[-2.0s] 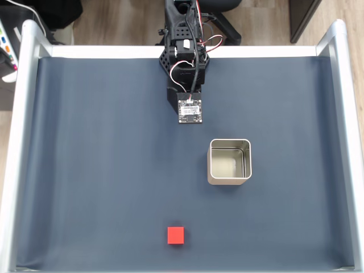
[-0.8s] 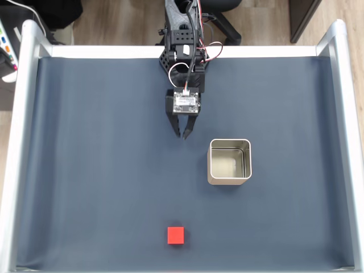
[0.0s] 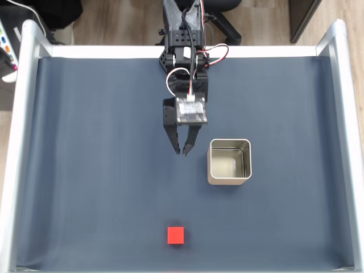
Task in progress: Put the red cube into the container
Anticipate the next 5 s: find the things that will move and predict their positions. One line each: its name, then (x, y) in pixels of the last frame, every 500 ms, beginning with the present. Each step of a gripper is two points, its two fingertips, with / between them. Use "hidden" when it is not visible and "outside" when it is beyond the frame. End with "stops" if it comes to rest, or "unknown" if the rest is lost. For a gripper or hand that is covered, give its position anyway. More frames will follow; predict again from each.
red cube: (176, 235) (176, 235) (176, 235) (176, 235) hidden hidden hidden (172, 236) (173, 228) (189, 193) (216, 160)
gripper: (181, 154)/(181, 154) (173, 183)/(178, 183) (164, 209)/(183, 210) (157, 225)/(184, 226) (157, 231)/(185, 232) (165, 236)/(192, 236) (165, 237)/(184, 237) (165, 237)/(177, 237) (166, 226)/(177, 226) (178, 195)/(191, 194) (217, 157)/(229, 154)

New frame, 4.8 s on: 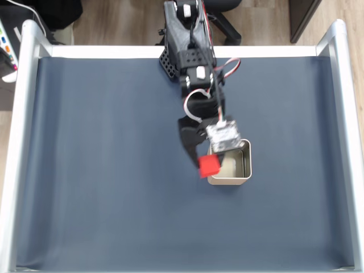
red cube: (209, 166) (227, 151) (230, 153) (231, 158) stops
gripper: (201, 169)/(213, 167) (223, 152)/(235, 149) (226, 160)/(237, 156) (227, 165)/(238, 162) (225, 164)/(237, 161) (225, 164)/(242, 159) (225, 165)/(243, 160) (226, 164)/(229, 163) (195, 163)/(195, 163) (176, 145)/(176, 145) (181, 133)/(181, 133)

